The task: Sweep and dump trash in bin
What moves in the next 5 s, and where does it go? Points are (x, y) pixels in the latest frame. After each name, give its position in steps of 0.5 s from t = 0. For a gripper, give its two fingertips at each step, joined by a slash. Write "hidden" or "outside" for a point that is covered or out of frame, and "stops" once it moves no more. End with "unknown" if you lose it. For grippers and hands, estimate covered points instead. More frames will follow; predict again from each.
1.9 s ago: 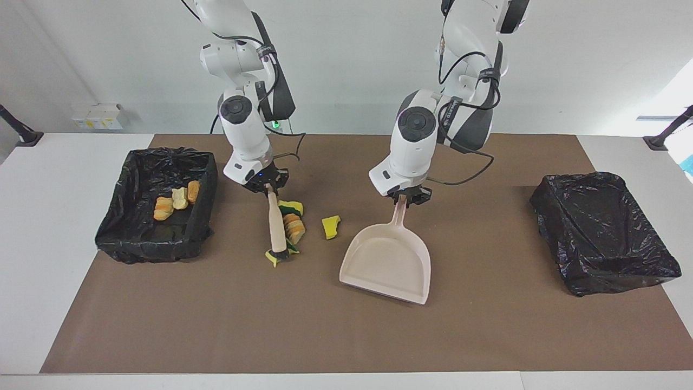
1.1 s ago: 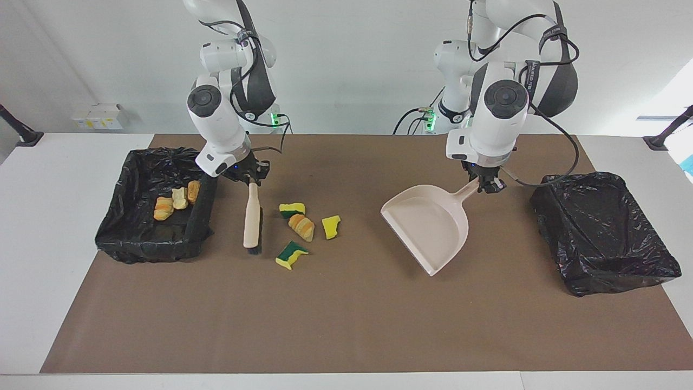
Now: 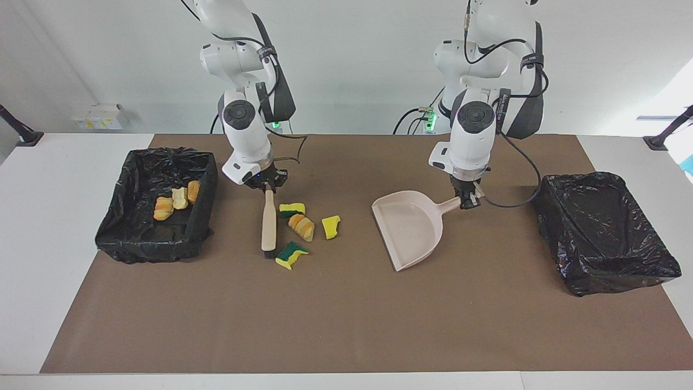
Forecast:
beige hand brush: (269, 220) (300, 222) (322, 222) (349, 206) (350, 184) (330, 182) (308, 207) (318, 225) (343, 230) (353, 221) (352, 206)
beige dustpan: (409, 227) (396, 223) (382, 220) (371, 221) (371, 228) (377, 230) (384, 231) (386, 231) (386, 231) (388, 231) (398, 231)
yellow-green sponge piece: (291, 209) (320, 209) (340, 210) (369, 205) (380, 208) (385, 211) (393, 212) (394, 212) (394, 212) (396, 212) (405, 212)
small yellow sponge piece: (330, 226) (337, 227) (356, 227) (378, 221) (390, 224) (397, 227) (404, 228) (405, 229) (405, 229) (407, 229) (418, 228)
notched yellow-green sponge piece: (290, 256) (312, 254) (333, 255) (357, 244) (355, 252) (345, 262) (342, 264) (348, 263) (361, 261) stops
croissant: (301, 226) (319, 229) (339, 230) (365, 226) (375, 232) (380, 237) (387, 236) (388, 236) (388, 236) (390, 237) (400, 238)
robot's left gripper: (456, 200)/(461, 208) (446, 198)/(450, 206) (422, 194)/(426, 202) (415, 193)/(419, 201) (418, 196)/(423, 204) (420, 196)/(426, 203) (433, 198)/(438, 206) (433, 199)/(438, 207) (433, 199)/(438, 207) (432, 200)/(438, 208) (447, 196)/(453, 204)
robot's right gripper: (276, 193)/(283, 192) (302, 194)/(310, 195) (340, 190)/(348, 191) (357, 176)/(365, 176) (345, 148)/(353, 148) (334, 146)/(342, 145) (295, 178)/(303, 177) (298, 207)/(306, 205) (319, 210)/(326, 207) (335, 183)/(342, 179) (327, 180)/(335, 176)

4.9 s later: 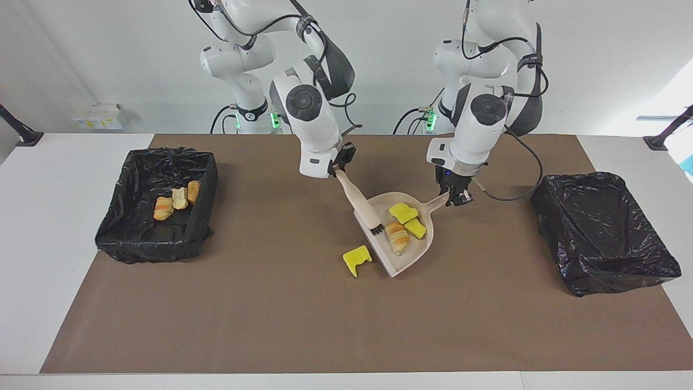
beige hand brush: (358, 199) (328, 233) (334, 238) (350, 230) (370, 202) (366, 176) (355, 166) (360, 156) (370, 155) (377, 156) (377, 156)
beige dustpan: (396, 231) (406, 230) (403, 232) (400, 234) (400, 234) (400, 236) (405, 236) (445, 227) (539, 207) (621, 189) (637, 185)
yellow-green sponge piece: (403, 212) (413, 211) (411, 214) (407, 217) (407, 217) (407, 218) (412, 218) (450, 208) (539, 188) (618, 171) (630, 172)
small yellow sponge piece: (416, 229) (426, 228) (423, 231) (419, 232) (419, 232) (420, 233) (426, 233) (465, 225) (558, 203) (640, 184) (649, 185)
notched yellow-green sponge piece: (356, 259) (358, 259) (363, 256) (371, 252) (379, 238) (379, 227) (383, 226) (422, 217) (513, 200) (593, 186) (601, 187)
croissant: (397, 238) (408, 237) (405, 239) (402, 241) (403, 242) (403, 244) (408, 245) (448, 235) (542, 216) (626, 200) (630, 201)
robot's left gripper: (441, 197)/(447, 205) (455, 196)/(461, 204) (449, 201)/(455, 208) (445, 202)/(451, 210) (446, 202)/(452, 209) (444, 201)/(450, 209) (449, 200)/(456, 207) (505, 186)/(513, 194) (589, 161)/(599, 168) (660, 139)/(672, 145) (684, 132)/outside
robot's right gripper: (335, 174)/(342, 170) (306, 206)/(314, 202) (310, 214)/(317, 211) (341, 197)/(348, 193) (352, 167)/(359, 163) (345, 145)/(353, 142) (344, 135)/(352, 134) (354, 129)/(362, 129) (369, 140)/(376, 140) (352, 142)/(378, 142) (317, 146)/(347, 142)

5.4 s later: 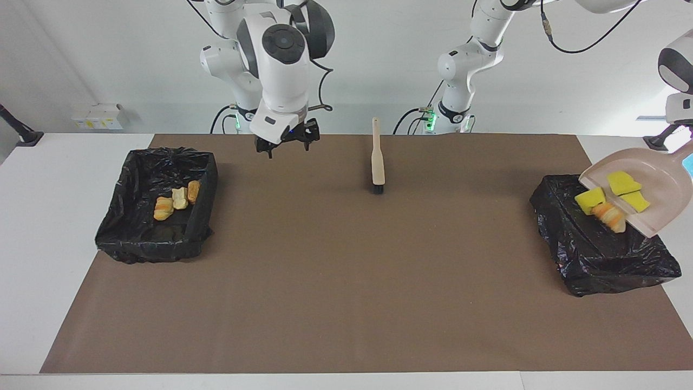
beige dustpan: (641, 187) (653, 184) (654, 186) (656, 183) (642, 178) (587, 180) (516, 188) (446, 203) (395, 235) (390, 256) (387, 255)
yellow-green sponge piece: (624, 183) (627, 184) (615, 196) (608, 201) (606, 199) hidden hidden (609, 199) stops
small yellow sponge piece: (636, 200) (636, 201) (622, 214) (615, 220) stops
croissant: (610, 217) (604, 226) stops
robot's left gripper: outside outside outside outside outside (632, 126)/(645, 134) (526, 129)/(537, 135) (436, 152)/(447, 155) (397, 186)/(407, 188) (390, 205)/(400, 207) (382, 206)/(392, 207)
robot's right gripper: (274, 155)/(307, 149) (208, 162)/(246, 154) (162, 168)/(203, 163) (157, 153)/(196, 153) stops

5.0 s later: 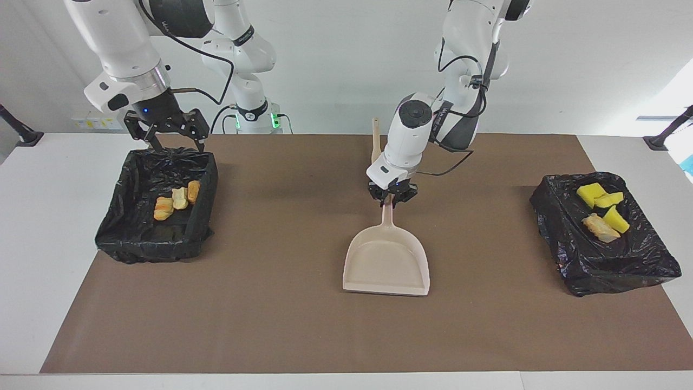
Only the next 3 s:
robot's left gripper: (382, 206)/(392, 207) (376, 205)/(397, 206) (387, 199)/(417, 200) (462, 189)/(495, 193) (506, 170)/(542, 174) (529, 125)/(569, 129) (533, 132)/(574, 135)

